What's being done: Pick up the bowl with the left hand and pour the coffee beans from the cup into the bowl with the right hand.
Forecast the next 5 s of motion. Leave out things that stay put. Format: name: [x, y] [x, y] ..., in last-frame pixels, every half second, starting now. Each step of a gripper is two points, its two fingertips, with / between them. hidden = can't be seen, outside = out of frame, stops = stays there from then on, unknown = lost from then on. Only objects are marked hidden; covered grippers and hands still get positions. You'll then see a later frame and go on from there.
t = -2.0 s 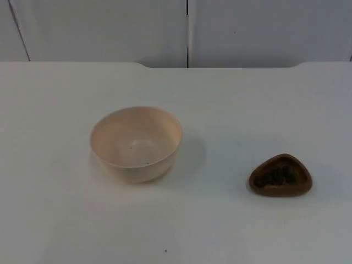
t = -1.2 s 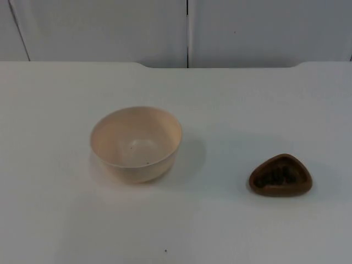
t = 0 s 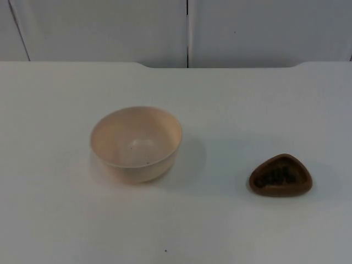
robot's left gripper: outside outside outside outside/[34, 29] [17, 98]/[73, 91] [35, 137]/[86, 132] [53, 132]/[101, 124] [68, 136]/[111, 125] [71, 136]/[112, 125] [77, 145]/[114, 136] [92, 147]/[101, 144]

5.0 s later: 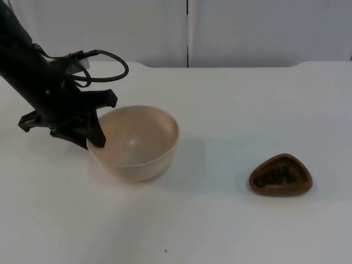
pale pink bowl: [133, 143] [134, 144] [134, 144] [134, 144] [130, 142] [118, 126] [142, 163] [157, 173] [160, 175] [160, 173] [162, 169]
robot's left gripper: [92, 147]/[101, 144] [89, 120]/[99, 117] [86, 115]/[96, 112] [76, 127]/[105, 120] [92, 139]/[92, 139] [83, 120]/[84, 120] [86, 157]/[87, 156] [112, 165]/[113, 165] [112, 168]/[113, 167] [112, 167]/[113, 167] [114, 163]/[115, 163]

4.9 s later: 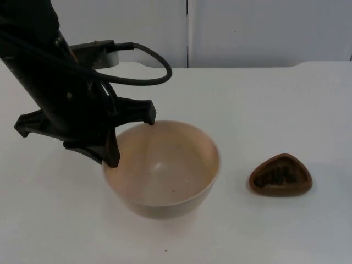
brown triangular wooden cup: [281, 176] [281, 176] [281, 176] [281, 176] [281, 176] [281, 176] [282, 176] [284, 175] [286, 174] [293, 166] [319, 134]
coffee beans: [276, 177] [276, 177] [276, 177] [276, 177] [276, 177] [276, 177] [277, 177] [279, 176] [281, 175] [288, 168] [312, 136]
robot's right gripper: outside outside outside [350, 96]/outside [326, 111]/outside [306, 142]/[343, 125] [292, 148]/[323, 133] [289, 163]/[315, 150] [294, 168]/[306, 162] [300, 162]/[305, 160] [322, 128]/[328, 125]

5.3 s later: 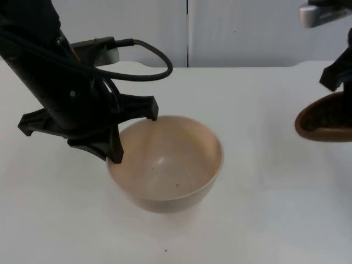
brown triangular wooden cup: [332, 117] [339, 60] [283, 55] [245, 62] [239, 60] [230, 52] [213, 30] [196, 9] [192, 7] [190, 5] [186, 3]
coffee beans: [326, 119] [331, 63] [275, 58] [237, 66] [231, 65] [222, 60] [205, 41] [186, 27] [179, 60] [172, 134] [166, 182]
robot's right gripper: [346, 112]/[351, 109] outside [314, 12]/[320, 8] [233, 59]/[238, 54] [238, 48]/[243, 43] [238, 30]/[243, 23] [212, 3]/outside outside outside outside outside

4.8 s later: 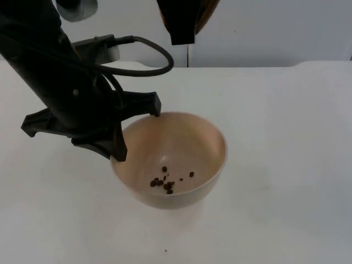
pale pink bowl: [169, 160] [169, 160] [169, 160] [169, 160] [169, 160] [169, 160] [169, 160] [169, 160] [169, 160] [164, 164] [161, 180]
brown triangular wooden cup: [189, 3] [180, 1] [176, 0] [171, 0] [173, 0] [177, 1] [185, 4] [228, 19] [255, 41] [281, 30] [312, 82]
coffee beans: [167, 183] [165, 182] [166, 185] [167, 184] [166, 184] [166, 184] [166, 184] [166, 184] [166, 184] [160, 189] [156, 203]
robot's left gripper: [122, 157]/[123, 157] [122, 157]/[123, 157] [122, 157]/[123, 157] [122, 157]/[123, 157] [122, 157]/[123, 157] [122, 156]/[123, 156] [122, 156]/[123, 156] [122, 156]/[123, 156] [122, 156]/[123, 156] [121, 158]/[122, 158] [116, 168]/[117, 168]
robot's right gripper: outside outside outside outside outside outside outside outside [269, 24]/[275, 18] [290, 23]/[297, 20] [328, 71]/[334, 69]

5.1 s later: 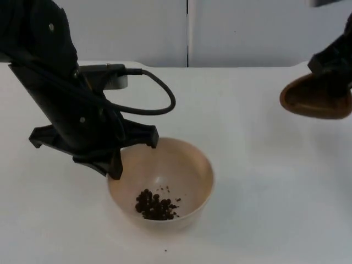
brown triangular wooden cup: [318, 96] [310, 145] [305, 173] stops
robot's left gripper: [117, 173]/[118, 173] [118, 183]/[119, 183] [118, 183]/[119, 183] [118, 183]/[119, 183] [99, 188]/[137, 189] [97, 149]/[140, 149] [77, 40]/[127, 37] outside outside outside outside
robot's right gripper: [333, 83]/[338, 81] [327, 129]/[333, 128] [320, 166]/[325, 164] [319, 166]/[325, 164] [306, 167]/[334, 158] [321, 116]/outside outside outside outside outside outside

